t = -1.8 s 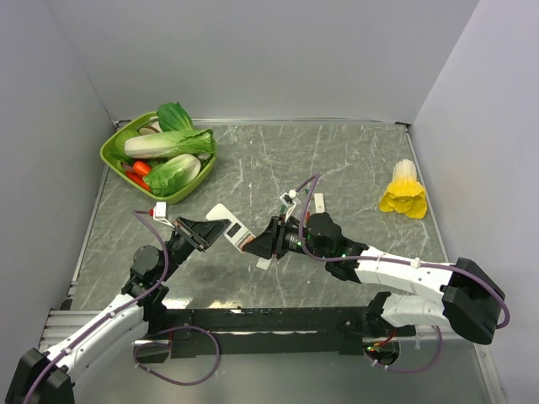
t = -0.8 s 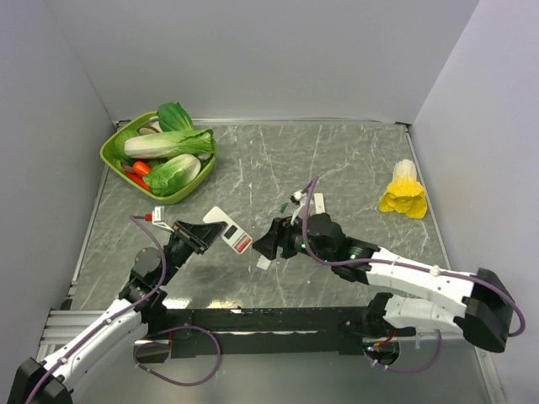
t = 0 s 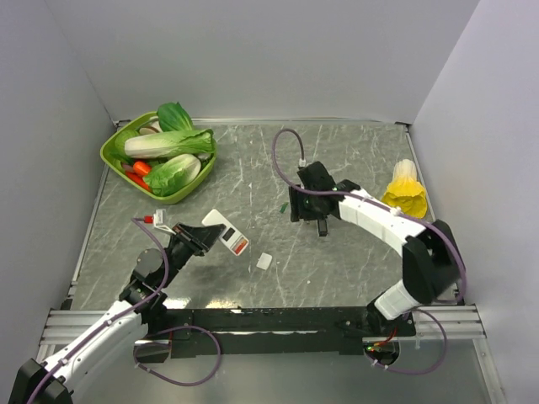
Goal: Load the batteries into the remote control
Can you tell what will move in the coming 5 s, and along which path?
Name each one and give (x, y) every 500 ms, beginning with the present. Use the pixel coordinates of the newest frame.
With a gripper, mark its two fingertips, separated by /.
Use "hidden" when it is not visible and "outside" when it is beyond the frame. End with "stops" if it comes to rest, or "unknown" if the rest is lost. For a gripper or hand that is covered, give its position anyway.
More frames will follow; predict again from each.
white remote control: (225, 232) (225, 234) (225, 235) (227, 233) (229, 228) (230, 223) (232, 225) (231, 223) (229, 221) stops
red battery: (240, 247) (240, 247) (240, 249) (241, 248) (244, 242) (246, 237) (249, 239) (248, 237) (246, 236) stops
red battery: hidden (307, 217) (307, 217) (308, 219) (293, 215) (269, 219) (251, 225) (250, 228) (247, 227) stops
robot's left gripper: (221, 225)/(222, 224) (221, 227)/(222, 226) (222, 228)/(224, 227) (223, 227)/(224, 227) (226, 221)/(226, 220) (224, 215)/(224, 214) (230, 217)/(229, 216) (227, 215)/(226, 213) stops
robot's right gripper: (293, 219)/(309, 217) (304, 212)/(312, 212) (307, 215)/(311, 215) (309, 214)/(309, 214) (294, 208)/(294, 208) (268, 211)/(268, 211) (250, 218)/(250, 218) (249, 222)/(249, 222) (247, 220)/(247, 220) (244, 224)/(244, 224) (242, 228)/(245, 225)

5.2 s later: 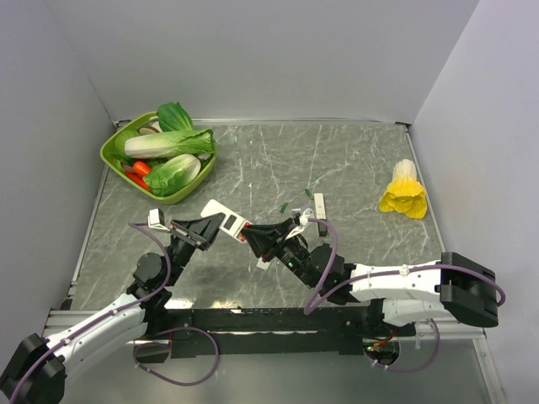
robot's right gripper: (242, 228)/(246, 225) (241, 229)/(250, 223) (235, 231)/(250, 222) (229, 232)/(250, 219) (232, 227)/(255, 211) (248, 221)/(261, 208) (253, 222)/(257, 216) (250, 229)/(253, 223) (249, 229)/(252, 226) (250, 229)/(250, 229) (247, 229)/(247, 229)

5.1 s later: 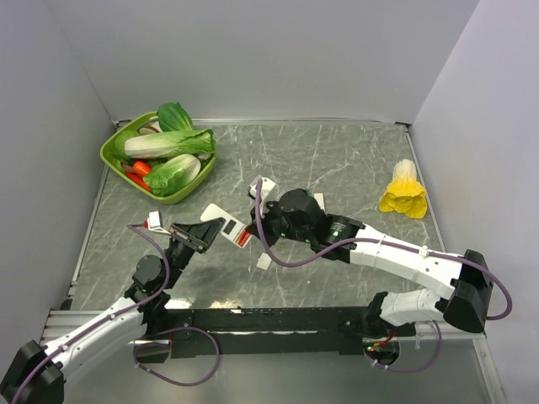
white remote control: (226, 226) (226, 227) (225, 233) (226, 235) (224, 239) (221, 231) (221, 231) (220, 231) (222, 228) (224, 224) (225, 223)
red battery: (242, 238) (241, 241) (240, 246) (240, 247) (237, 250) (235, 242) (235, 242) (234, 242) (236, 238) (240, 233) hidden
red battery: (244, 239) (243, 242) (242, 248) (243, 249) (240, 252) (238, 243) (237, 244) (236, 244) (238, 239) (242, 235) (243, 235)
white battery cover: (264, 261) (264, 261) (264, 261) (264, 261) (264, 261) hidden hidden hidden hidden (258, 231) hidden
robot's left gripper: (222, 218)/(222, 217) (223, 220)/(223, 219) (221, 225)/(222, 224) (223, 228)/(224, 227) (220, 233)/(221, 231) (217, 225)/(218, 223) (215, 226)/(217, 224) (215, 226)/(216, 224) (217, 220)/(217, 218) (220, 218)/(220, 216) (222, 218)/(221, 215)
robot's right gripper: (246, 230)/(246, 230) (246, 232)/(246, 232) (246, 243)/(248, 241) (261, 237)/(276, 221) (268, 271)/(281, 251) (268, 278)/(278, 256) (262, 274)/(270, 254) (261, 270)/(267, 257) (268, 264)/(274, 251) (261, 234)/(270, 220) (248, 238)/(257, 225)

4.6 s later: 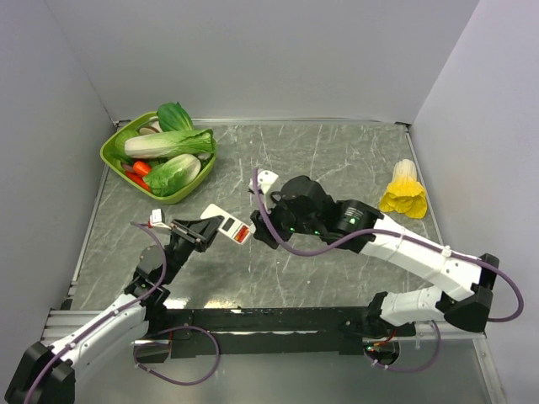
white battery cover: (254, 228) hidden hidden hidden hidden hidden hidden (243, 235) (245, 236) (246, 238) (248, 240)
robot's right gripper: (255, 235)/(265, 221) (245, 239)/(255, 225) (240, 238)/(250, 224) (240, 238)/(250, 224) (239, 239)/(249, 224) (240, 242)/(251, 225) (239, 242)/(251, 224) (232, 240)/(247, 216) (267, 253)/(270, 223) (258, 253)/(258, 228) (256, 249)/(256, 226)

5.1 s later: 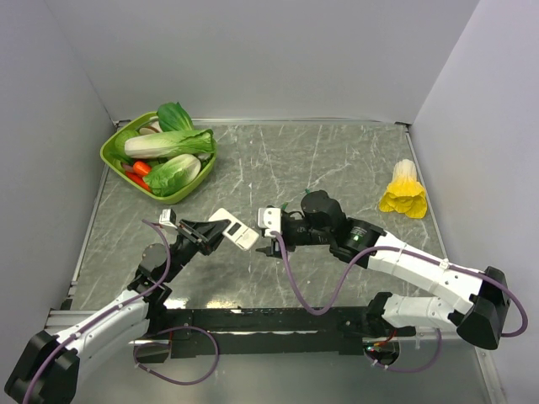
robot's right gripper: (256, 249)/(256, 226) (254, 250)/(254, 230) (253, 249)/(253, 231) (251, 247)/(251, 230) (250, 248)/(251, 230) (247, 249)/(248, 232) (249, 245)/(251, 228) (253, 244)/(255, 227) (248, 241)/(256, 214) (239, 242)/(252, 219) (235, 243)/(249, 221)

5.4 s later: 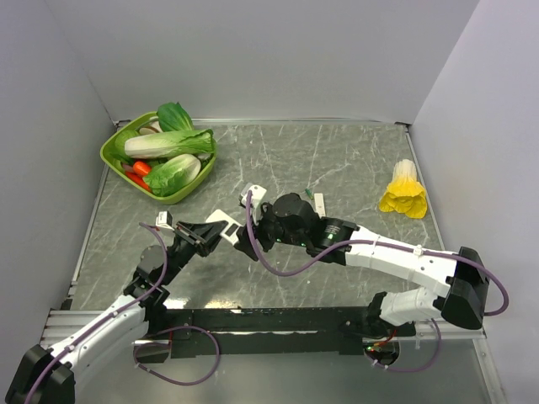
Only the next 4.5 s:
white remote control: (228, 229) (228, 229) (229, 230) (230, 232) (231, 234) (233, 236) (235, 238) stops
white battery cover: hidden (243, 240) (244, 241) (244, 243) hidden hidden hidden hidden hidden (250, 253)
robot's left gripper: (227, 224)/(225, 221) (226, 223)/(225, 221) (225, 223)/(224, 220) (227, 225)/(226, 223) (228, 228)/(228, 225) (233, 234)/(233, 231) stops
robot's right gripper: (235, 245)/(248, 223) (237, 238)/(248, 222) (239, 235)/(249, 221) (242, 238)/(252, 219) (255, 252)/(255, 224) (252, 264)/(247, 243) (250, 265)/(246, 248) (250, 262)/(247, 249) (252, 260)/(250, 251) (249, 255)/(249, 253)

